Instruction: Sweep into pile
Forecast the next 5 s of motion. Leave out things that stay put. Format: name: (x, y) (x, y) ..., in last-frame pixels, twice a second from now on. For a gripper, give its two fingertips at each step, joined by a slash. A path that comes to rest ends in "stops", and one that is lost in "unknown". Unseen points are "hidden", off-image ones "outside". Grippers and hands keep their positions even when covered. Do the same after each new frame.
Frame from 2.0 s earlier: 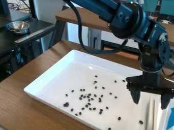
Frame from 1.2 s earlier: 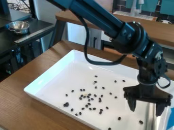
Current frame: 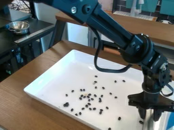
silver metal bar: (149, 117) (141, 116) (128, 113) (106, 105) (84, 97) (62, 90) (57, 87) (81, 89) (107, 104) (115, 113) (113, 117)
black beans: (93, 99) (92, 99) (92, 99) (84, 98) (76, 96) (67, 94) (58, 92) (57, 92) stops
robot gripper: (143, 119)/(156, 121) (136, 118)/(148, 119) (123, 112)/(135, 113) (102, 103)/(112, 105) (80, 94)/(90, 97) (59, 87)/(67, 89) (53, 84)/(62, 86) (76, 86)/(86, 88) (102, 100)/(113, 102) (110, 111)/(121, 113) (108, 116)/(119, 118)

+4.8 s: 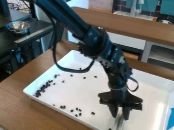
silver metal bar: (120, 118) (103, 115) (87, 112) (74, 106) (60, 101) (54, 96) (78, 95) (101, 95) (124, 94) (101, 93) (77, 88)
black beans: (57, 92) (55, 95) (53, 98) (51, 97) (48, 97) (46, 96) (47, 96) (47, 96) (47, 96) (46, 96) (44, 95)
white tray: (105, 94) (104, 96) (103, 99) (102, 99) stops
robot gripper: (115, 118)/(126, 120) (98, 113)/(109, 116) (82, 108)/(92, 111) (68, 103)/(78, 106) (55, 98)/(65, 101) (49, 94)/(59, 96) (73, 93)/(82, 96) (97, 93)/(106, 95) (120, 93)/(130, 94) (98, 91)/(108, 93) (73, 85)/(81, 86)

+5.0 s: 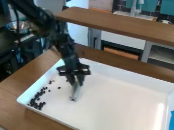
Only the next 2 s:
silver metal bar: (77, 88) (64, 80) (66, 76) (106, 88) (130, 95)
robot gripper: (73, 85)/(81, 86) (59, 78)/(68, 78) (61, 74)/(70, 74) (101, 86)/(111, 87) (125, 93)/(136, 94)

